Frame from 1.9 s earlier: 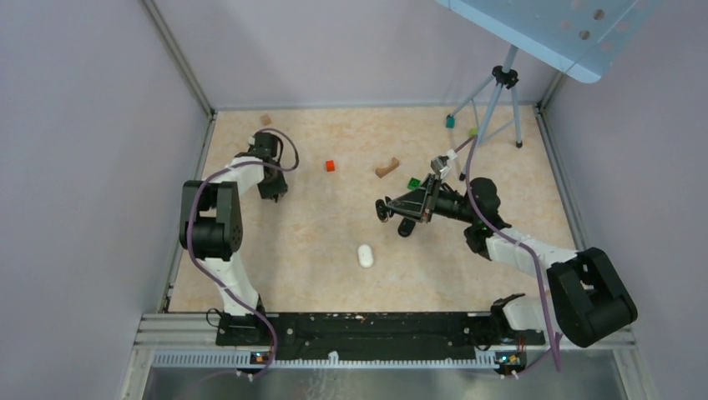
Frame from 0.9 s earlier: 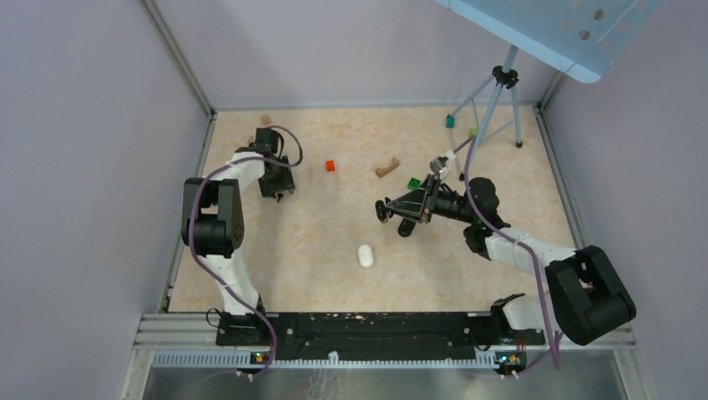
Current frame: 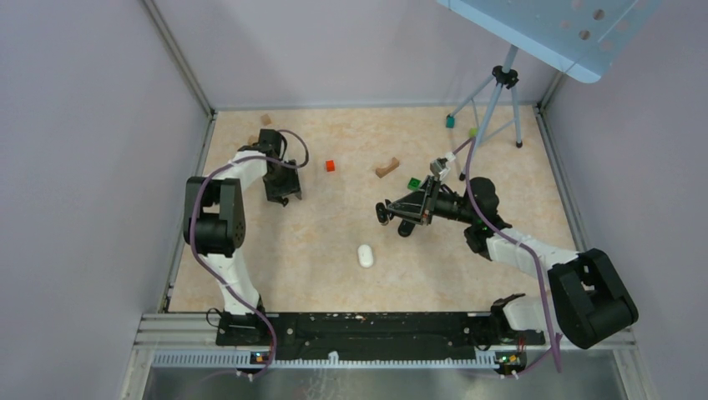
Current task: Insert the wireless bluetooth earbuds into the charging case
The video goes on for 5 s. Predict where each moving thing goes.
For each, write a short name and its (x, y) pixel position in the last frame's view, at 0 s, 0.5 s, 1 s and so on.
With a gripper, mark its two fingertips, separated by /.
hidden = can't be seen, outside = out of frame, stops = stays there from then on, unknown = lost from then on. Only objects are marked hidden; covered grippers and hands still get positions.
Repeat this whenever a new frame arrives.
black earbud: (284, 202) (291, 203) (291, 202) (291, 202) (291, 202) (292, 200) (323, 163) (378, 180) (386, 184) (389, 193) (391, 196)
robot's left gripper: (285, 203)/(300, 198) (288, 212)/(306, 206) (283, 206)/(294, 202) (287, 204)/(292, 202) (286, 202)/(293, 200) (289, 200)/(292, 199) (317, 145)/(319, 145) (380, 170)/(381, 172) (388, 176)/(389, 178) (389, 185)/(389, 187) (391, 187)/(392, 189)
robot's right gripper: (387, 207)/(387, 209) (387, 207)/(387, 209) (387, 208)/(387, 210) (387, 208)/(387, 210) (386, 207)/(387, 209) (387, 207)/(388, 209) (390, 208)/(390, 210) (393, 201)/(392, 204) (395, 198)/(394, 201) stops

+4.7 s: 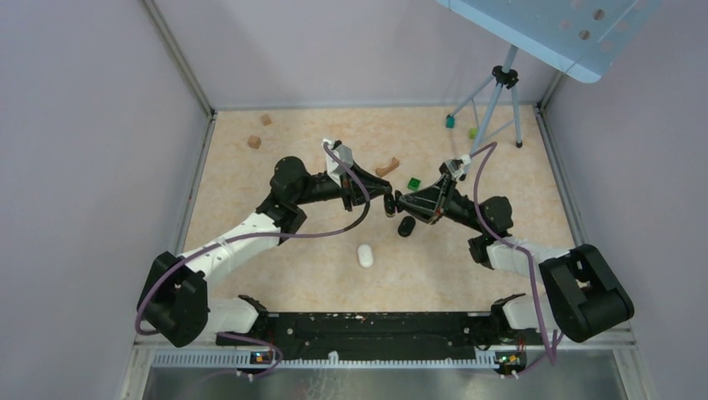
robot's left gripper: (390, 186)/(391, 188) (391, 188)/(392, 190) (392, 191)/(393, 193) (394, 191)/(394, 193) (394, 192)/(394, 197) (394, 193)/(394, 208) (393, 187)/(397, 211) (392, 166)/(400, 197) (381, 167)/(395, 179) (377, 187)/(386, 190) (373, 188)/(381, 189)

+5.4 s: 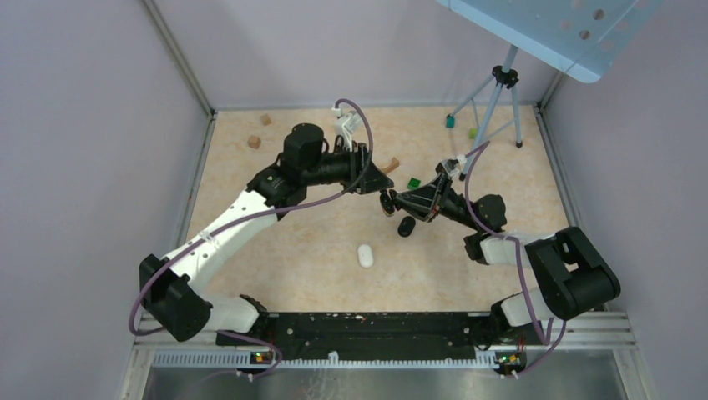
robot's left gripper: (386, 180)/(393, 182) (392, 187)/(397, 189) (388, 193)/(394, 196) (376, 171)/(387, 178) (383, 187)/(390, 192) (386, 188)/(390, 191) (382, 190)/(387, 194) (380, 194)/(385, 197) (382, 196)/(387, 199) (380, 205)/(384, 207) (389, 214)/(392, 217)

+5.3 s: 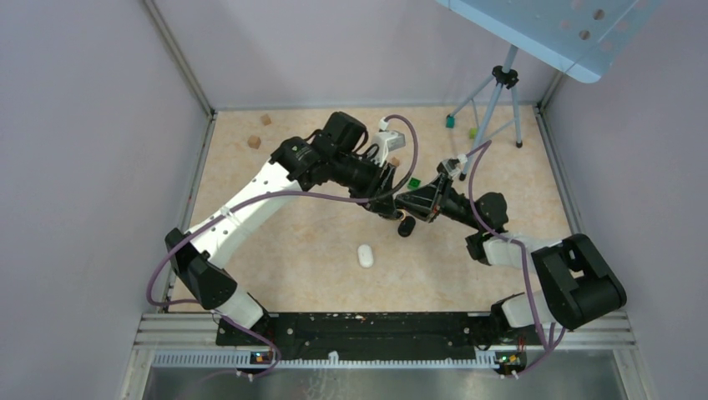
open black charging case: (392, 210) (393, 229) (397, 257) (397, 258) (397, 259) (397, 259) (397, 259) (395, 259) (391, 259) stops
robot's left gripper: (388, 208)/(395, 213) (378, 191)/(389, 198) (331, 199)/(345, 197) (331, 196)/(345, 194) (332, 199)/(346, 195) (332, 200)/(347, 197) (332, 201)/(346, 197) (327, 213)/(342, 208) (326, 214)/(343, 209) (327, 221)/(349, 217) (334, 226)/(357, 222)
robot's right gripper: (395, 197)/(394, 199) (394, 197)/(394, 197) (393, 214)/(396, 217) (405, 240)/(413, 243) (402, 254)/(412, 256) (401, 256)/(410, 259) (403, 259)/(412, 261) (398, 262)/(406, 265) (383, 268)/(391, 271) (401, 255)/(409, 257) (400, 253)/(407, 255)

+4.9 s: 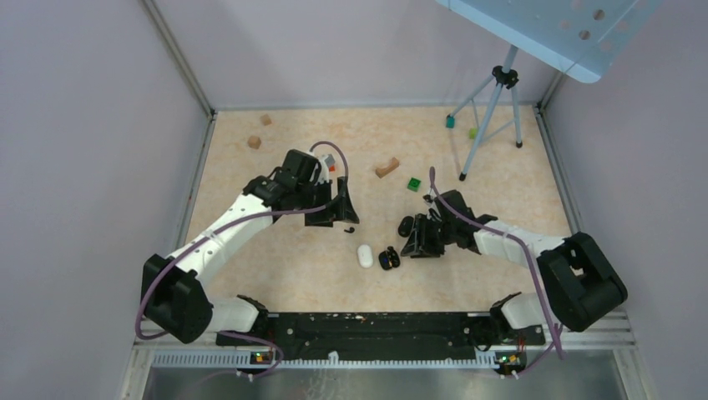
open black charging case: (389, 259) (389, 259) (388, 259) (389, 259) (391, 249) (384, 220) (392, 211) (395, 208) (396, 213) stops
robot's left gripper: (334, 224)/(358, 221) (335, 226)/(358, 222) (337, 228)/(360, 223) (338, 228)/(361, 224) (346, 223)/(369, 215) (357, 217)/(378, 209) (355, 203)/(376, 196) (387, 191)/(397, 195) (396, 185)/(397, 185) (400, 193)/(400, 193) (399, 201)/(399, 201)
robot's right gripper: (402, 253)/(409, 255) (393, 255)/(398, 256) (392, 256)/(394, 257) (394, 257)/(395, 258) (396, 247)/(397, 247) (391, 218)/(392, 219) (399, 209)/(400, 209) (402, 203)/(404, 203) (404, 210)/(405, 210) stops

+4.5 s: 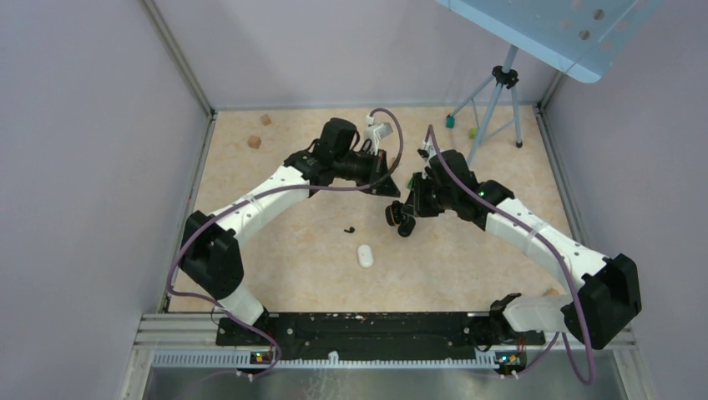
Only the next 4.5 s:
robot's left gripper: (400, 194)/(400, 194) (399, 201)/(399, 201) (393, 194)/(393, 194) (394, 200)/(394, 200) (392, 192)/(392, 192) (399, 195)/(399, 195) (399, 202)/(399, 202) (391, 192)/(391, 192) (358, 217)/(375, 213) (378, 217)/(392, 214)

